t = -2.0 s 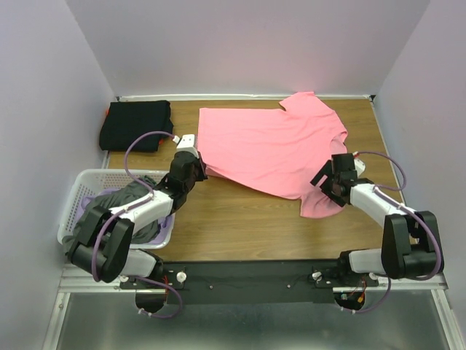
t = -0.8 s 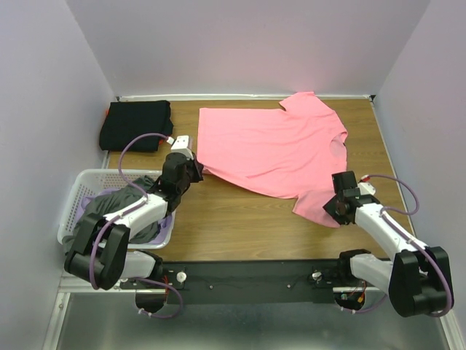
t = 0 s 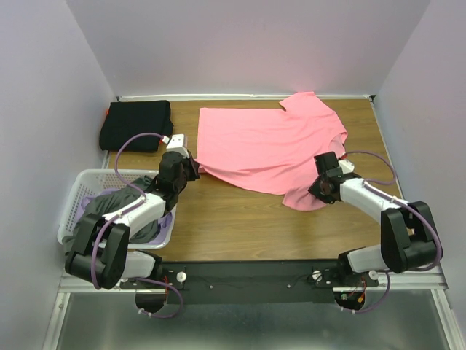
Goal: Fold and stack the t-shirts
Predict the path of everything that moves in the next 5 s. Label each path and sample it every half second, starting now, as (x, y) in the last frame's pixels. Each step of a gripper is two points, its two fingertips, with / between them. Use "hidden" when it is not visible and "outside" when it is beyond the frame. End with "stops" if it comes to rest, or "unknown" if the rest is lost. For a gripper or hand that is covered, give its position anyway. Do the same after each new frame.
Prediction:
robot's left gripper: (197, 163)/(197, 163) (198, 164)/(198, 164) (199, 165)/(199, 165) (199, 164)/(199, 164) (199, 164)/(199, 164) (198, 165)/(198, 165) (195, 168)/(195, 168) (191, 179)/(191, 179) (193, 168)/(193, 168) (191, 156)/(191, 156) (196, 147)/(196, 147)
robot's right gripper: (313, 192)/(319, 196) (327, 197)/(333, 203) (323, 215)/(327, 219) (321, 221)/(330, 229) (324, 225)/(324, 225) (328, 209)/(328, 209) (340, 192)/(340, 192) (342, 187)/(342, 187) (336, 171)/(336, 171) (331, 145)/(331, 145) (333, 136)/(333, 136)

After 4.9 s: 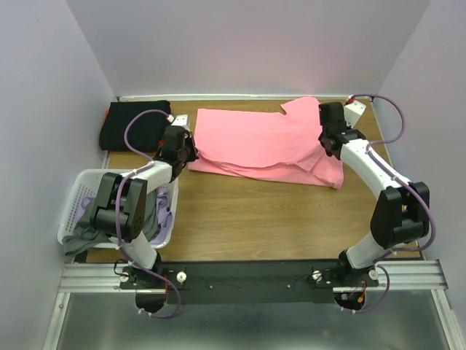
robot's left gripper: (196, 150)/(196, 150) (195, 143)/(195, 143) (182, 144)/(202, 142) (177, 154)/(197, 152) (182, 160)/(199, 158) (185, 160)/(197, 158) (188, 159)/(197, 158) (191, 162)/(191, 162) (191, 163)/(191, 163) (192, 163)/(192, 163) (215, 150)/(215, 150)
robot's right gripper: (332, 138)/(332, 138) (331, 134)/(331, 134) (321, 132)/(336, 140) (336, 163)/(350, 172) (336, 176)/(344, 183) (338, 180)/(340, 181) (339, 179)/(339, 180) (339, 179)/(339, 179) (345, 173)/(345, 173) (354, 171)/(354, 171) (349, 173)/(351, 173)

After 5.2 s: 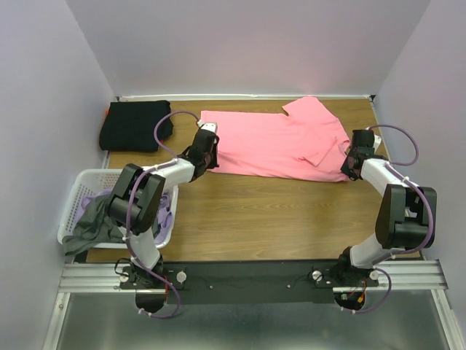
robot's left gripper: (213, 159)/(213, 159) (202, 159)/(203, 159) (193, 162)/(206, 162) (199, 166)/(199, 166) (187, 159)/(187, 159) (186, 159)/(186, 159) (186, 160)/(186, 160) (186, 162)/(186, 162) (187, 158)/(205, 158) (206, 163)/(223, 165) (201, 145)/(219, 145)
robot's right gripper: (348, 173)/(350, 174) (346, 173)/(348, 174) (345, 172)/(347, 173) (345, 171)/(347, 172) (351, 171)/(351, 171) (357, 168)/(357, 168) (357, 167)/(361, 169) (348, 168)/(359, 173) (333, 174)/(344, 179) (342, 179)/(342, 179) (346, 176)/(356, 181)

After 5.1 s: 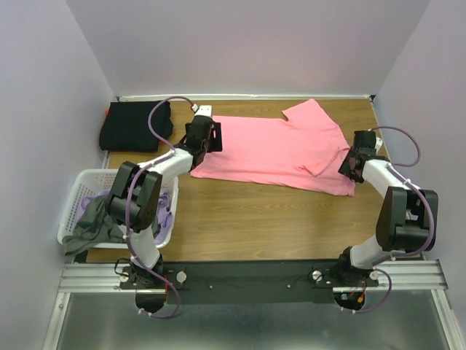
robot's left gripper: (200, 142)/(218, 142) (195, 147)/(212, 148) (195, 147)/(212, 147) (194, 146)/(211, 146) (194, 146)/(211, 146) (196, 145)/(213, 146) (197, 144)/(214, 145) (197, 144)/(210, 145) (200, 148)/(204, 148) (200, 148)/(200, 148) (196, 148)/(196, 148)
robot's right gripper: (343, 173)/(353, 177) (315, 169)/(323, 172) (308, 171)/(316, 174) (306, 174)/(314, 176) (314, 174)/(314, 174) (310, 158)/(310, 158) (302, 153)/(303, 153) (299, 152)/(306, 153) stops

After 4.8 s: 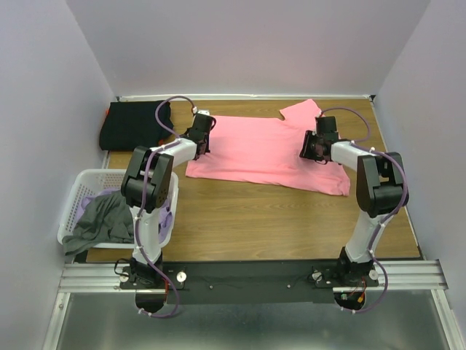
pink t-shirt: (274, 151) (272, 149) (272, 148) (272, 149) (272, 150) (272, 151) (275, 164) (281, 171) (282, 171) (281, 174) (281, 184)
robot's left gripper: (198, 148)/(198, 148) (194, 146)/(194, 146) (190, 146)/(193, 146) (205, 137)/(225, 139) (213, 155)/(233, 158) (215, 166)/(234, 168) (221, 185)/(240, 188) (225, 178)/(246, 181) (238, 176)/(259, 181) (233, 185)/(253, 190) (229, 194)/(249, 200)
robot's right gripper: (300, 155)/(307, 157) (300, 153)/(307, 155) (300, 153)/(308, 154) (304, 158)/(313, 160) (294, 172)/(303, 174) (296, 176)/(304, 179) (303, 195)/(312, 199) (304, 175)/(314, 178) (299, 179)/(308, 182) (301, 183)/(309, 187) (301, 194)/(310, 199)

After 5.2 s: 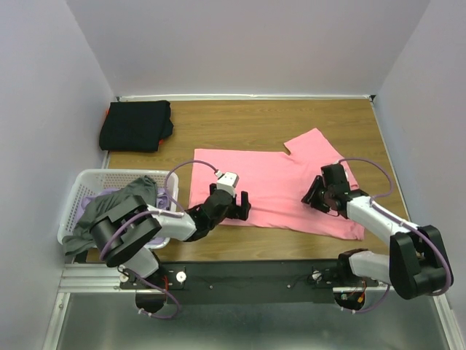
robot's left gripper: (230, 199)/(250, 205) (221, 158)/(244, 161) (198, 131)/(220, 132) (193, 136)/(215, 138) (192, 137)/(213, 138) (191, 138)/(212, 140) (190, 142)/(208, 143) (191, 149)/(205, 148) (191, 151)/(201, 150) (192, 150)/(199, 149) (196, 148)/(196, 148)
robot's right gripper: (303, 200)/(311, 205) (308, 148)/(320, 154) (321, 118)/(332, 122) (314, 122)/(324, 126) (312, 125)/(322, 129) (312, 128)/(319, 131) (314, 132)/(315, 132) (313, 132)/(313, 132) stops

